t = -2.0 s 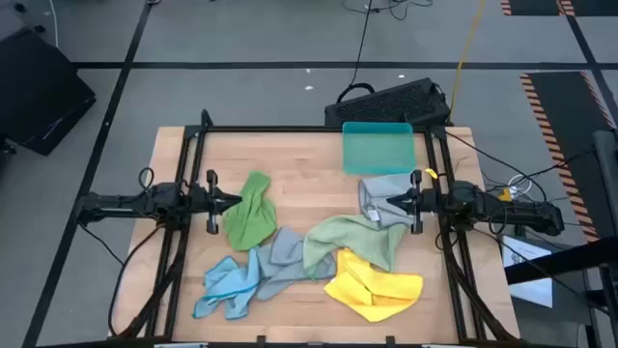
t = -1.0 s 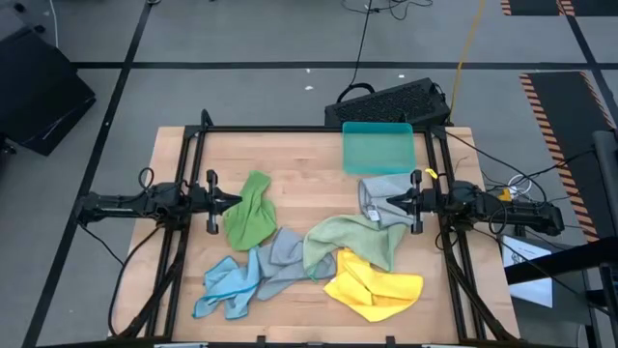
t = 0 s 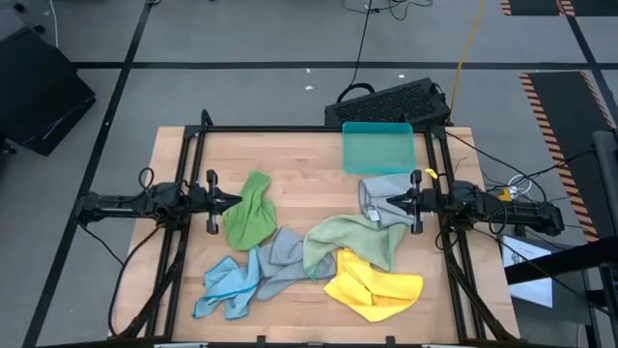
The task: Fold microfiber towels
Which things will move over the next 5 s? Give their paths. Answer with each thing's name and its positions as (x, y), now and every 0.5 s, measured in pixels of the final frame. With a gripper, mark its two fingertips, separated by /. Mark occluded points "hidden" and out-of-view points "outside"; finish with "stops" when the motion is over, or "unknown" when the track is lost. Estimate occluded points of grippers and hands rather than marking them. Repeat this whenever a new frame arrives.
robot's left gripper: (243, 199)/(243, 201) (243, 199)/(243, 201) (243, 199)/(243, 201) (243, 199)/(243, 201) (243, 199)/(243, 201) (243, 199)/(243, 201) (243, 199)/(243, 200) (242, 199)/(242, 200) (239, 199)/(238, 201) (256, 199)/(256, 201) (269, 203)/(268, 204)
robot's right gripper: (384, 203)/(384, 203) (384, 203)/(384, 203) (384, 203)/(384, 203) (384, 203)/(384, 203) (385, 201)/(385, 201) (387, 196)/(387, 196) (374, 187)/(374, 186) (358, 184)/(358, 183) (356, 205)/(356, 205) (365, 220)/(366, 219) (377, 229)/(380, 220)

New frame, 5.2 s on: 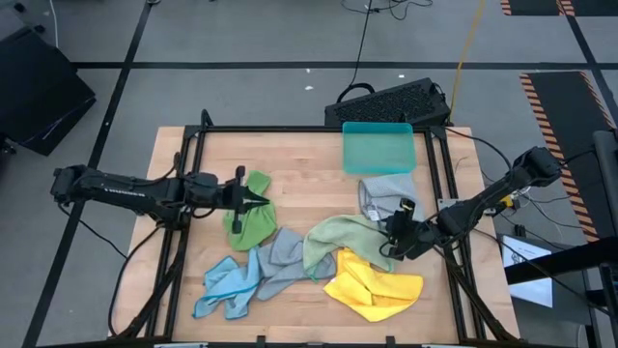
light grey-blue microfiber towel: (389, 201) (389, 201) (388, 202) (384, 211) (380, 222) (368, 229) (365, 232) (363, 235) (358, 237) (354, 239) (353, 239)
robot's left gripper: (270, 201)/(270, 203) (270, 204)/(270, 206) (271, 211)/(271, 213) (284, 214)/(284, 216) (302, 210)/(301, 224) (330, 224)/(326, 241) (334, 231)/(330, 247) (331, 240)/(331, 240) (321, 252)/(321, 252) stops
robot's right gripper: (379, 231)/(381, 221) (382, 227)/(384, 219) (377, 225)/(377, 224) (363, 222)/(363, 222) (359, 222)/(359, 222) (340, 234)/(340, 233) (331, 238)/(331, 238) (331, 239)/(331, 237) (336, 234)/(338, 221) (331, 228)/(334, 214) (324, 228)/(326, 215)

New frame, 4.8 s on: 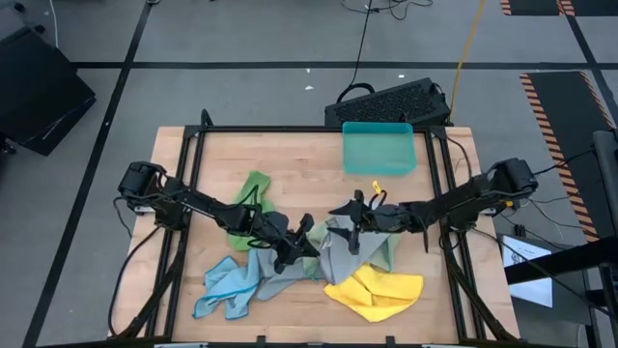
light grey-blue microfiber towel: (353, 239) (353, 239) (349, 237) (344, 235) (339, 233) (337, 235) (326, 240) (319, 240) (312, 240) stops
robot's left gripper: (319, 256)/(319, 257) (319, 256)/(319, 256) (317, 253)/(317, 253) (297, 232)/(297, 233) (288, 223)/(288, 224) (288, 227)/(288, 227) (281, 230)/(281, 231) (262, 144)/(263, 144) (268, 207)/(268, 207) (262, 230)/(262, 231) (267, 251)/(267, 251)
robot's right gripper: (326, 227)/(328, 213) (325, 227)/(325, 221) (331, 233)/(331, 233) (350, 241)/(350, 241) (360, 247)/(360, 247) (360, 239)/(360, 239) (358, 234)/(358, 234) (379, 173)/(379, 173) (357, 206)/(357, 206) (345, 229)/(345, 229) (335, 246)/(335, 246)

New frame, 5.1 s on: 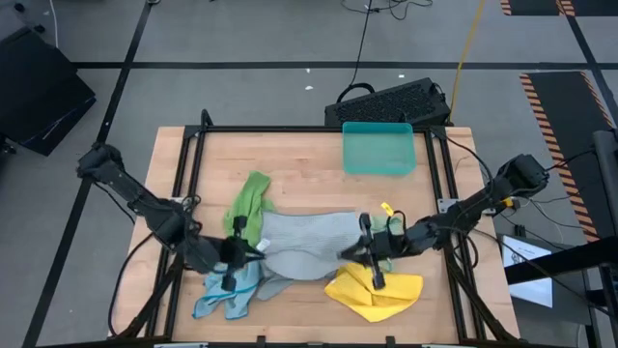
light grey-blue microfiber towel: (310, 245) (309, 252) (309, 256) (305, 267) (306, 259) (308, 251) (310, 247) stops
robot's left gripper: (266, 259)/(266, 260) (267, 277)/(267, 278) (263, 292)/(263, 293) (248, 333)/(247, 333) (253, 287)/(253, 288) (260, 244)/(261, 244) (264, 220)/(264, 221) (268, 210)/(268, 210) (268, 207)/(268, 208) (268, 205)/(269, 205) (268, 202)/(273, 209)
robot's right gripper: (338, 259)/(338, 259) (343, 265)/(343, 265) (343, 279)/(343, 279) (350, 309)/(350, 308) (340, 288)/(340, 288) (339, 249)/(339, 249) (348, 229)/(348, 229) (356, 223)/(356, 222) (358, 214)/(358, 213) (356, 210)/(357, 209) (353, 213)/(358, 204)

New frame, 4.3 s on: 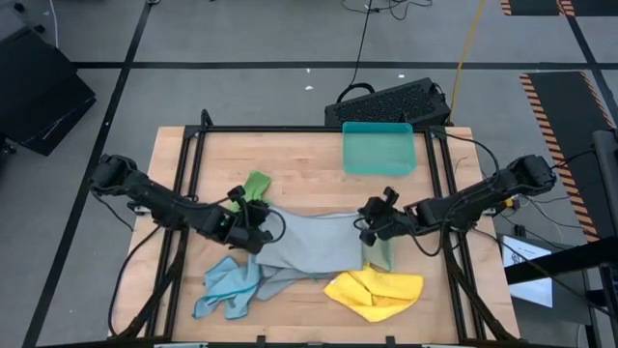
robot's left gripper: (268, 204)/(268, 205) (268, 202)/(270, 206) (274, 218)/(277, 226) (275, 250)/(277, 260) (277, 259)/(280, 268) (271, 224)/(279, 235) (264, 208)/(275, 216) (266, 219)/(267, 220) (260, 219)/(262, 220) (259, 233)/(264, 245) (264, 265)/(263, 280)
robot's right gripper: (358, 210)/(358, 210) (356, 207)/(360, 201) (353, 236)/(356, 226) (344, 257)/(346, 246) (334, 264)/(336, 252) (332, 266)/(334, 255) (322, 266)/(325, 254) (322, 267)/(324, 255) (323, 267)/(325, 256) (324, 271)/(326, 260) (325, 272)/(327, 260)

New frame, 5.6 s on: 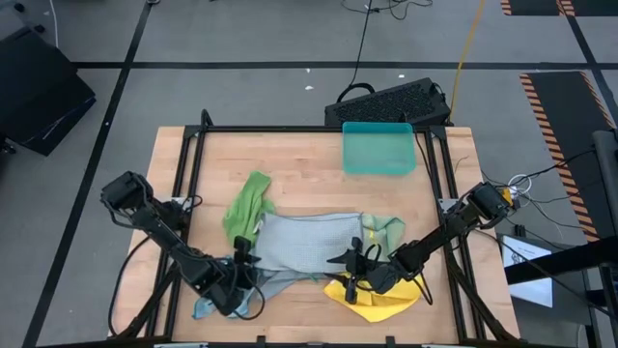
light grey-blue microfiber towel: (309, 243) (309, 244) (309, 246) (309, 246) (309, 247) (310, 248) (311, 249) (312, 250) (313, 252) stops
robot's left gripper: (260, 259)/(259, 265) (263, 265)/(263, 265) (268, 272)/(268, 273) (271, 274)/(270, 274) (259, 245)/(259, 262) (268, 242)/(267, 258) (267, 241)/(267, 249) (268, 253)/(268, 254) (270, 262)/(270, 263) (273, 264)/(273, 264) (275, 261)/(275, 261)
robot's right gripper: (325, 273)/(327, 261) (296, 285)/(299, 271) (270, 281)/(273, 267) (271, 269)/(271, 266) (276, 265)/(276, 264) (277, 259)/(277, 258) (279, 257)/(279, 256) (281, 262)/(281, 261) (291, 284)/(291, 283) (296, 296)/(297, 283) (292, 313)/(291, 295)

